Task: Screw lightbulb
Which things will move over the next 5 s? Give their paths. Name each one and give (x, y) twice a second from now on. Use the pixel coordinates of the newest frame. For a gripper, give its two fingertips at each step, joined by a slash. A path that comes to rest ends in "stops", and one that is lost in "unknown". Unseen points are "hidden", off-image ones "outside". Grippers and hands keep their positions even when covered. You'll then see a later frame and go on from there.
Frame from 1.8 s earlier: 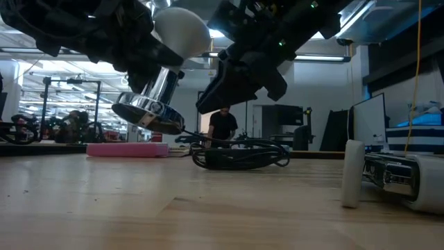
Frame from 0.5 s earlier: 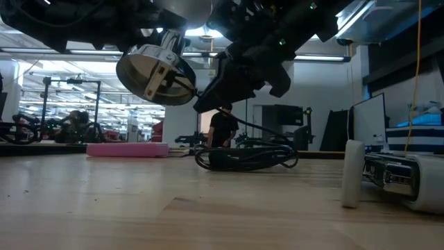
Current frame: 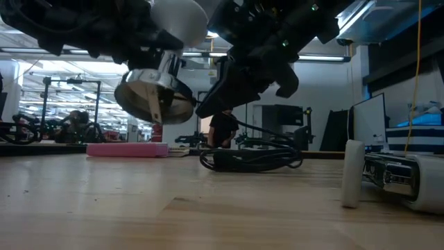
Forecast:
white light bulb: (178, 23) (179, 33) (181, 35) (181, 41) (181, 47) (181, 44) (182, 35) (183, 30) (184, 28) (186, 31) (203, 57)
chrome lamp socket: (157, 89) (157, 97) (157, 95) (157, 102) (157, 110) (160, 106) (164, 95) (161, 91) (157, 92) (153, 97) (180, 122)
black power cord: (250, 154) (245, 153) (238, 153) (237, 154) (237, 155) (239, 155) (246, 154) (249, 153) (245, 155) (239, 156) (253, 155)
robot's left gripper: (183, 65)/(182, 50) (182, 75)/(183, 63) (183, 77)/(184, 66) (183, 76)/(185, 64) (180, 87)/(183, 78) (185, 78)/(187, 68) (187, 70)/(188, 58) (187, 67)/(187, 54) (188, 63)/(188, 50) (186, 69)/(186, 59) (194, 98)/(196, 92)
robot's right gripper: (199, 113)/(199, 112) (188, 98)/(187, 98) (179, 84)/(179, 84) (170, 69)/(171, 70) (169, 65)/(172, 69) (194, 103)/(195, 103) (203, 113)/(206, 111) (203, 114)/(207, 111) (180, 86)/(182, 91) (178, 82)/(179, 85) (243, 135)/(235, 131)

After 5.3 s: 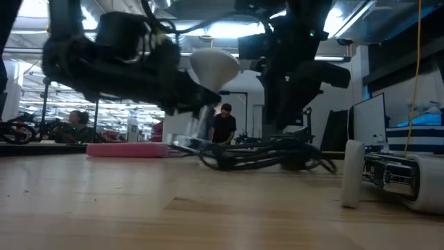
white light bulb: (214, 72) (216, 75) (219, 79) (222, 82) (221, 82) (221, 82) (221, 82) (221, 81) (221, 81) (222, 81) (222, 50)
chrome lamp socket: (196, 136) (204, 139) (212, 143) (221, 146) (221, 146) (221, 146) (221, 146) (221, 146) (221, 146) (223, 142) (225, 115)
black power cord: (261, 155) (269, 155) (277, 154) (285, 154) (261, 157) (237, 159) (235, 161) (239, 162) (243, 162) stops
robot's left gripper: (218, 104)/(221, 100) (234, 114)/(237, 112) (233, 114)/(237, 112) (234, 113)/(238, 111) (233, 115)/(237, 113) (233, 114)/(237, 112) (233, 113)/(237, 111) (234, 112)/(238, 108) (236, 111)/(239, 106) (236, 110)/(239, 105) (234, 84)/(237, 75)
robot's right gripper: (280, 128)/(270, 122) (264, 152)/(259, 145) (258, 165)/(259, 158) (253, 175)/(253, 174) (213, 160)/(213, 160) (211, 165)/(214, 163) (224, 132)/(225, 132) (274, 155)/(270, 155) (192, 149)/(194, 147) (211, 141)/(212, 139) (240, 118)/(237, 115)

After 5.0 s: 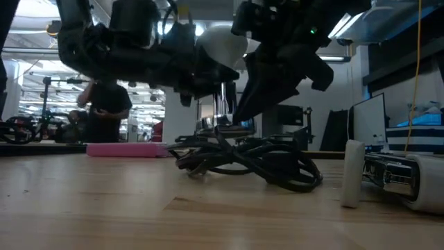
white light bulb: (222, 50) (214, 48) (214, 51) (212, 61) (212, 61) (211, 63) (209, 66) (209, 63) (209, 59) (210, 48) (210, 46)
chrome lamp socket: (225, 115) (201, 111) (199, 113) (203, 111) (203, 108) (204, 106) (202, 110) (201, 115) (201, 119) (206, 111) (208, 108)
black power cord: (246, 162) (237, 162) (236, 163) (245, 153) (250, 153) (248, 147) (244, 151) (223, 158) (204, 163) (199, 161) (198, 161)
robot's left gripper: (234, 84)/(237, 75) (218, 83)/(221, 74) (217, 86)/(220, 77) (216, 91)/(221, 79) (218, 88)/(222, 75) (217, 89)/(222, 76) (214, 96)/(219, 83) (214, 96)/(219, 84) (213, 98)/(217, 89) (220, 81)/(222, 74) (219, 80)/(223, 73)
robot's right gripper: (240, 118)/(237, 115) (243, 116)/(241, 112) (242, 122)/(238, 115) (232, 115)/(225, 105) (231, 113)/(226, 103) (227, 108)/(225, 103) (222, 105)/(221, 101) (214, 91)/(212, 87) (210, 84)/(208, 76) (243, 111)/(240, 105) (213, 95)/(217, 95)

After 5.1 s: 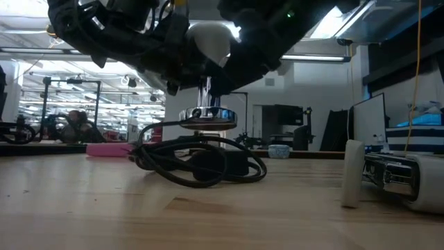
white light bulb: (210, 47) (210, 43) (211, 45) (210, 44) (207, 41) (205, 37) (204, 32) (203, 27) (202, 24) (203, 19) (201, 6)
chrome lamp socket: (208, 108) (212, 104) (212, 108) (216, 106) (222, 96) (228, 85) (229, 79) (230, 73) (231, 68) (234, 58) (231, 41)
black power cord: (198, 160) (201, 160) (161, 158) (137, 155) (144, 153) (155, 152) (163, 151) (170, 150) (173, 149) (177, 149) (184, 148)
robot's left gripper: (220, 79)/(223, 72) (221, 75)/(224, 67) (220, 76)/(224, 68) (220, 76)/(224, 67) (220, 76)/(224, 67) (223, 58)/(226, 45) (226, 44)/(228, 30) (227, 42)/(228, 26) (227, 42)/(229, 26) (228, 41)/(229, 25) (224, 34)/(224, 18)
robot's right gripper: (211, 94)/(215, 94) (202, 117)/(208, 116) (183, 109)/(192, 109) (172, 112)/(182, 109) (176, 68)/(182, 66) (201, 47)/(207, 44) (188, 72)/(195, 67) (210, 89)/(218, 80) (238, 94)/(243, 82) (256, 69)/(258, 53) (270, 50)/(272, 36)

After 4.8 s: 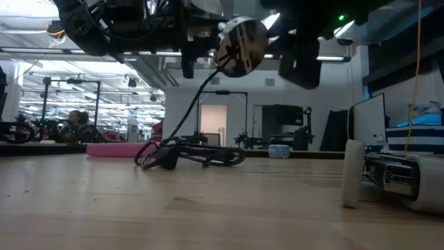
white light bulb: (204, 10) (196, 0) hidden hidden hidden hidden hidden hidden hidden hidden hidden
chrome lamp socket: (239, 46) (218, 35) (193, 32) (183, 31) (194, 33) (196, 33) (196, 34) (189, 28) (188, 19) (186, 12) (182, 5)
black power cord: (187, 150) (180, 146) (170, 148) (165, 149) (165, 149) (165, 149) (165, 149) (164, 149) (163, 150) (160, 150) (156, 148)
robot's left gripper: (228, 37)/(227, 20) (220, 15)/outside outside outside outside outside outside outside outside outside outside
robot's right gripper: (266, 50)/(269, 35) (288, 61)/(289, 48) (286, 66)/(291, 64) (293, 73)/(294, 69) (356, 17)/(357, 16) (340, 73)/(340, 76) (329, 87)/(330, 90) (271, 85)/(272, 88) (197, 95)/(198, 97) (179, 74)/(178, 78) (154, 55)/(154, 62)

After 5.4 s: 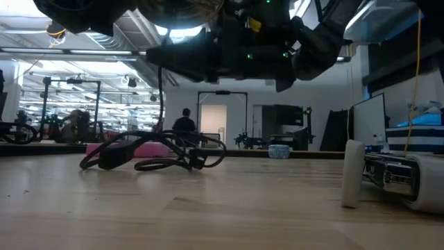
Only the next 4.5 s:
white light bulb: hidden hidden hidden hidden (192, 6) (201, 14) (206, 19) stops
chrome lamp socket: (179, 0) (172, 5) (176, 21) (182, 45) (184, 74) (194, 84) (182, 78) (186, 80) (195, 85) (200, 82)
black power cord: (153, 147) (150, 151) (160, 147) (204, 149) (230, 152) (221, 153) (197, 152) (186, 148) (178, 144) (193, 149)
robot's left gripper: outside outside outside (201, 4)/outside (205, 37)/(196, 24) (213, 56)/(210, 46) (216, 48)/(216, 38) (217, 47)/(215, 36) (216, 54)/(216, 45) (216, 54)/(216, 45)
robot's right gripper: (147, 52)/(147, 56) (149, 66)/(149, 66) (159, 89)/(159, 90) (204, 108)/(204, 108) (234, 123)/(234, 123) (209, 93)/(209, 93) (178, 91)/(179, 91) (175, 99)/(179, 98) (183, 82)/(183, 86) (269, 74)/(265, 75)

